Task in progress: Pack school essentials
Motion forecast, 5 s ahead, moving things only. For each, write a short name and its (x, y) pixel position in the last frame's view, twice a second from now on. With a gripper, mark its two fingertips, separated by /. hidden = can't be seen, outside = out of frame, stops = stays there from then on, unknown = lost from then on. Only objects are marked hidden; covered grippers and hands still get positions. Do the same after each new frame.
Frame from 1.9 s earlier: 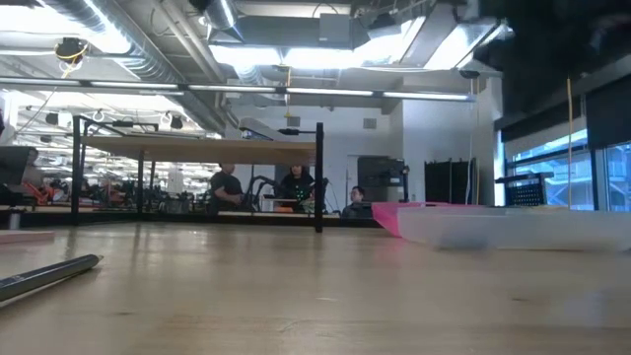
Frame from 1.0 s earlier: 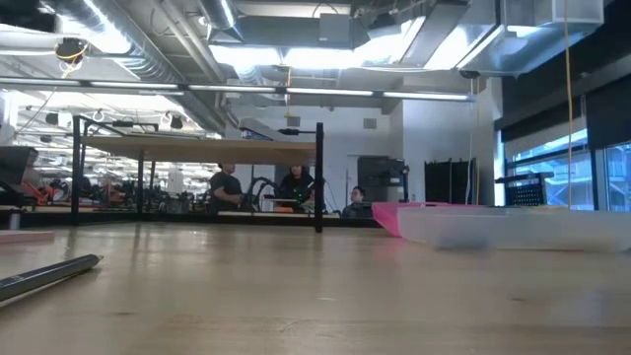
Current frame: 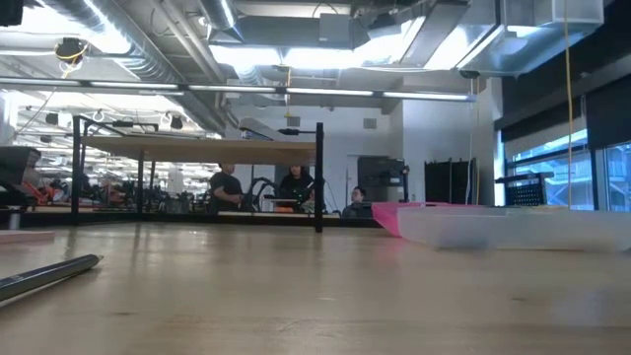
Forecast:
black pencil with pink eraser cap: (45, 278) (45, 278) (45, 278) (45, 278) (45, 278) (45, 278) (45, 278) (45, 277) (51, 278) (66, 282) (102, 288)
robot's left gripper: outside (28, 30)/(28, 30) outside outside outside outside outside outside outside (27, 280)/(27, 280) (118, 272)/(118, 272)

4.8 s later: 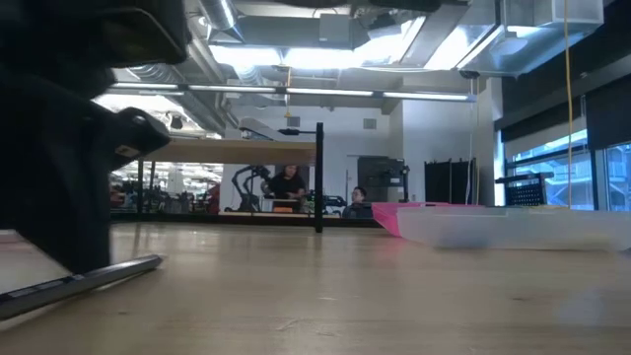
black pencil with pink eraser cap: (75, 284) (142, 295) (210, 305) (271, 313) (313, 314) (341, 314) (350, 314) stops
robot's left gripper: (100, 269)/(100, 269) outside outside (207, 278)/(207, 278) (264, 299)/(264, 299) (334, 266)/(334, 266) (210, 147)/(210, 147) (72, 15)/(72, 15) (33, 5)/(33, 5) (23, 9)/(23, 9) (29, 10)/(29, 10)
robot's right gripper: outside outside outside outside outside outside outside outside outside (256, 171)/(284, 221) (308, 242)/(317, 266)

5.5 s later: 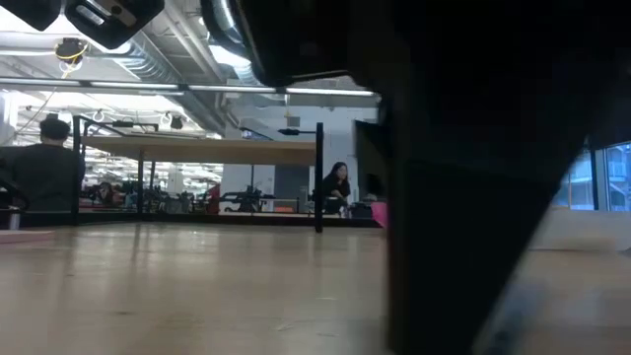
robot's left gripper: (31, 12)/(30, 12) (40, 14)/(40, 14) (55, 20)/(55, 20) (116, 45)/(116, 45) stops
robot's right gripper: outside (583, 156)/(524, 192) outside outside/(584, 168) outside/(558, 291) outside outside outside outside outside outside

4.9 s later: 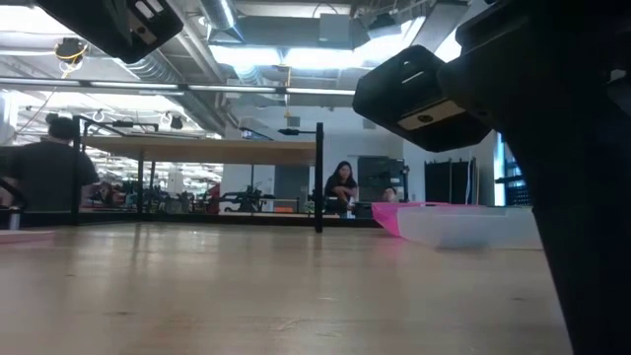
black pencil with pink eraser cap: hidden (455, 260) (458, 55) (457, 57) (484, 85) (489, 155) (492, 187) (496, 207) (496, 215) (496, 222) (496, 223)
robot's left gripper: (116, 45)/(115, 45) (115, 45)/(115, 45) (115, 45)/(115, 45) (115, 45)/(115, 45) (118, 50)/(118, 50) (175, 75)/(175, 75) (204, 88)/(204, 88) (208, 90)/(208, 90) (208, 90)/(208, 90) (188, 64)/(188, 64) (198, 37)/(198, 37)
robot's right gripper: outside (624, 263)/(582, 258) (497, 49)/(482, 58) (466, 59)/(459, 63) (485, 85)/(480, 87) (488, 157)/(485, 157) (493, 202)/(489, 201) (489, 210)/(485, 209) (497, 211)/(487, 210) (479, 197)/(470, 196) (489, 221)/(478, 219)

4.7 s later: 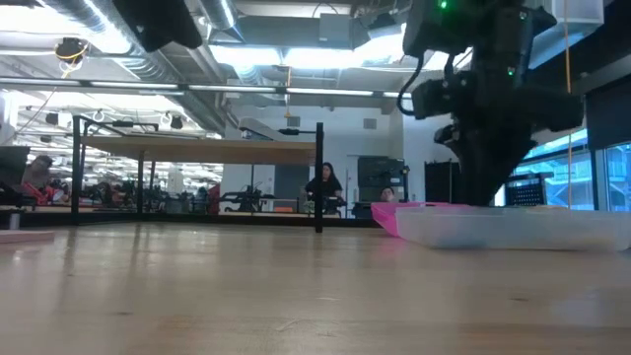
black pencil with pink eraser cap: (496, 222) (496, 224) (508, 227) (508, 211) (505, 221) (501, 234) (501, 234) (497, 234) (471, 236) (471, 236) (456, 236)
translucent pencil box with pink lid: (504, 227) (504, 228) (507, 230) (509, 217) (507, 224) (505, 230) (505, 230) (499, 230) (471, 230) (471, 230) (456, 230)
robot's right gripper: (479, 205)/(470, 204) (491, 219)/(479, 219) (473, 206)/(460, 210) (450, 216)/(438, 218) (448, 210)/(435, 212) (450, 202)/(439, 204) (411, 207)/(409, 206) (399, 229)/(399, 229) (358, 210)/(358, 210) (364, 217)/(364, 217) (337, 220)/(337, 220)

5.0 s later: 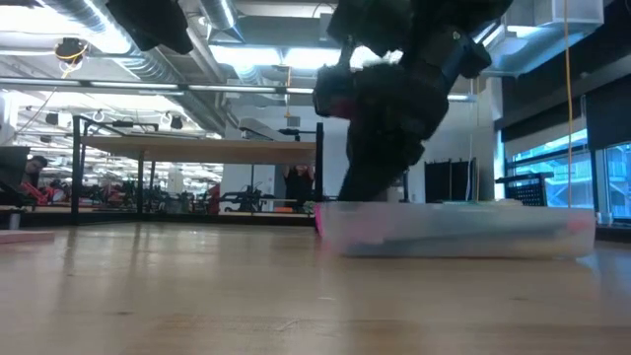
robot's left gripper: (185, 47)/(185, 47) (158, 62)/(158, 62) outside outside outside outside outside outside outside outside outside
robot's right gripper: (337, 220)/(337, 220) (333, 170)/(333, 170) (295, 56)/(295, 57) outside outside outside outside outside outside outside outside

